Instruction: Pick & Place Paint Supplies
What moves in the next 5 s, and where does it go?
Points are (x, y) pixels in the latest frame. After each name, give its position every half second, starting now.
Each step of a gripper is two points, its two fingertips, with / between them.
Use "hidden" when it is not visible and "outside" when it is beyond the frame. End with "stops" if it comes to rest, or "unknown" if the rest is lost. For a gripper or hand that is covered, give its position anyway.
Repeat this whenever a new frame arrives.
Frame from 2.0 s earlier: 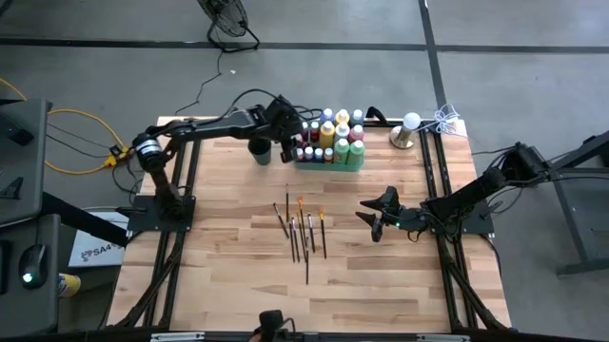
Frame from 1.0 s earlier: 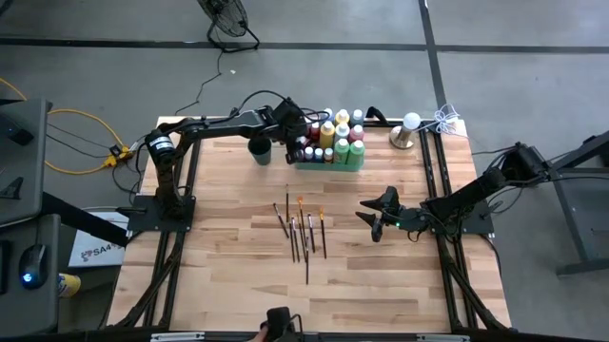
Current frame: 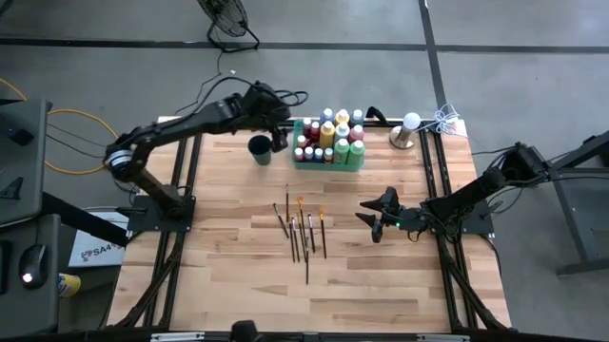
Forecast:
orange-bristled paintbrush: (323, 233) (323, 233) (323, 233) (323, 233) (323, 233) (323, 233) (323, 233) (323, 233) (336, 225) (342, 225) (309, 200)
robot's left gripper: (287, 114)/(292, 129) (274, 136)/(279, 151) (268, 150)/(272, 166) (264, 151)/(267, 168) (263, 152)/(267, 169) stops
robot's right gripper: (355, 214)/(359, 205) (347, 220)/(350, 210) (333, 196)/(338, 189) (318, 200)/(325, 193) (317, 203)/(326, 198) (319, 201)/(329, 196) (316, 209)/(326, 205) (318, 211)/(324, 208) (321, 210)/(321, 210) (317, 210)/(317, 210) (297, 192)/(297, 192)

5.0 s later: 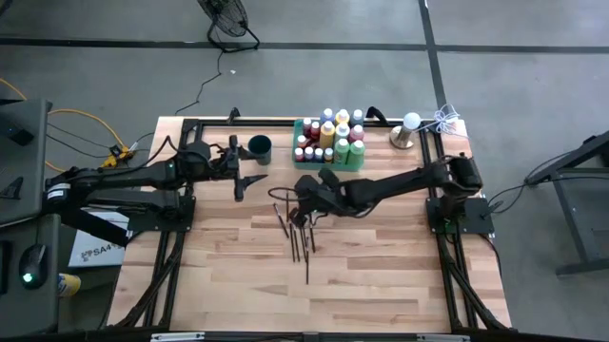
orange-bristled paintbrush: (309, 200) (283, 179) (273, 172) (268, 175) (268, 172) (268, 158) (264, 146) (259, 140) stops
robot's left gripper: (265, 156)/(268, 173) (272, 161)/(272, 179) (277, 161)/(276, 179) (277, 168)/(276, 179) (276, 174)/(276, 174) (274, 152)/(274, 152) (264, 136)/(264, 136) (258, 129)/(258, 129) (259, 130)/(259, 131) (258, 127)/(264, 134) (259, 134)/(263, 143)
robot's right gripper: (297, 192)/(297, 192) (277, 171)/(277, 171) (269, 169)/(270, 169) (265, 171)/(265, 171) (266, 170)/(266, 169) (285, 168)/(294, 152) (286, 180)/(295, 164) (288, 177)/(297, 161) (288, 177)/(298, 162) (292, 179)/(302, 165) (299, 185)/(311, 175)

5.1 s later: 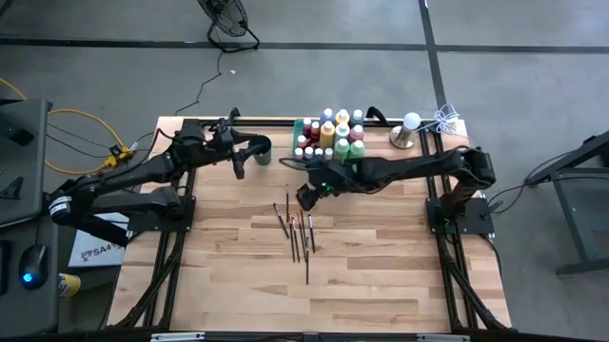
short black paintbrush with silver ferrule: (311, 233) (311, 233) (311, 233) (311, 233) (311, 233) (314, 232) (321, 230) (311, 221) (289, 209) (269, 176) (263, 165)
robot's left gripper: (257, 134)/(261, 143) (256, 135)/(260, 144) (256, 136)/(260, 145) (256, 136)/(260, 145) (256, 136)/(260, 145) (256, 136)/(260, 145) (256, 136)/(260, 145) (256, 136)/(260, 145) (261, 144)/(263, 154) (269, 160)/(267, 170) (271, 162)/(267, 173)
robot's right gripper: (298, 190)/(310, 180) (293, 201)/(305, 192) (303, 208)/(316, 199) (305, 216)/(318, 208) (308, 218)/(317, 212) (309, 215)/(314, 212) (309, 213)/(309, 213) (304, 201)/(304, 201) (297, 172)/(297, 172) (266, 166)/(266, 166) (263, 160)/(263, 160)

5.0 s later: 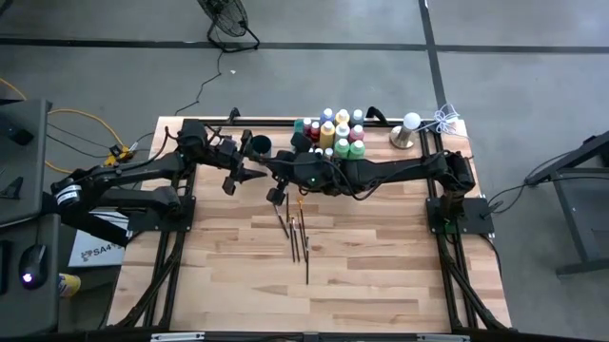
short black paintbrush with silver ferrule: (263, 165) (262, 167) (261, 168) (270, 163) (267, 146) (263, 143) (260, 143) (260, 146) hidden hidden hidden
robot's left gripper: (271, 162)/(267, 173) (273, 166)/(269, 177) (272, 169)/(272, 171) (275, 159)/(275, 160) (264, 135)/(265, 136) (263, 134)/(264, 135) (260, 134)/(261, 135) (257, 129)/(263, 136) (254, 128)/(260, 136) (254, 133)/(258, 143) (253, 133)/(258, 143)
robot's right gripper: (263, 160)/(263, 160) (261, 160)/(262, 160) (261, 161)/(261, 161) (275, 160)/(283, 148) (288, 171)/(299, 157) (288, 172)/(299, 158) (287, 172)/(299, 158) (288, 172)/(300, 158) (287, 184)/(298, 170) (294, 193)/(306, 183) (298, 195)/(310, 189)

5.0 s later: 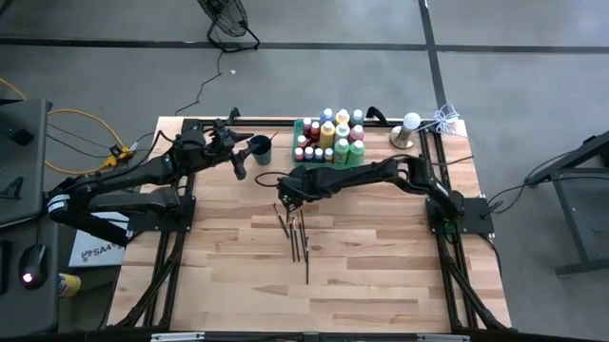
orange-bristled paintbrush: (303, 222) (303, 222) (303, 222) (303, 222) (307, 216) (313, 209) (319, 202) (307, 195) (292, 188) (296, 176) (310, 165)
white-tipped black paintbrush: (307, 261) (307, 261) (307, 261) (307, 261) (312, 264) (318, 268) (323, 271) stops
robot's left gripper: (253, 133)/(258, 143) (253, 134)/(258, 143) (253, 134)/(258, 143) (253, 135)/(258, 144) (253, 135)/(258, 144) (253, 135)/(258, 144) (254, 135)/(258, 145) (253, 135)/(258, 144) (264, 150)/(266, 161) (280, 152)/(281, 163) (283, 159)/(281, 170)
robot's right gripper: (298, 195)/(310, 189) (293, 200)/(305, 194) (295, 202)/(306, 196) (299, 202)/(304, 200) (302, 202)/(302, 201) (303, 194)/(303, 194) (305, 177)/(305, 177) (311, 162)/(311, 162) (298, 154)/(298, 154) (305, 145)/(305, 145) (305, 153)/(305, 153)

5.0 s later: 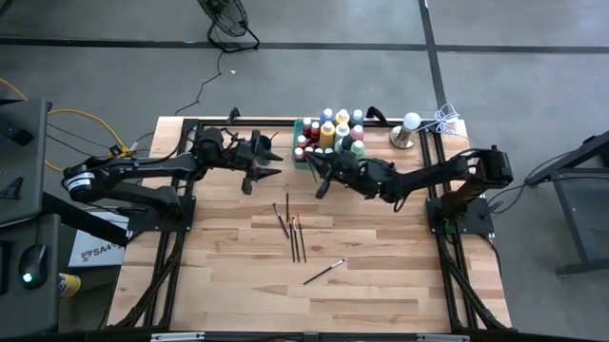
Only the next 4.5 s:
orange-bristled paintbrush: (310, 165) (308, 169) (308, 171) (309, 173) (309, 176) (299, 167) (285, 151) (273, 144) (265, 138) (263, 141)
robot's left gripper: (283, 159)/(281, 170) (298, 168)/(296, 179) (311, 168)/(309, 178) (311, 168)/(309, 176) (310, 174)/(309, 175) (309, 170)/(309, 170) (287, 144)/(287, 144) (274, 136)/(274, 136) (264, 128)/(264, 128) (265, 133)/(267, 135)
robot's right gripper: (305, 153)/(305, 153) (304, 158)/(304, 158) (303, 161)/(303, 161) (304, 162)/(304, 162) (303, 162)/(303, 162) (315, 159)/(319, 154) (315, 178)/(323, 167) stops

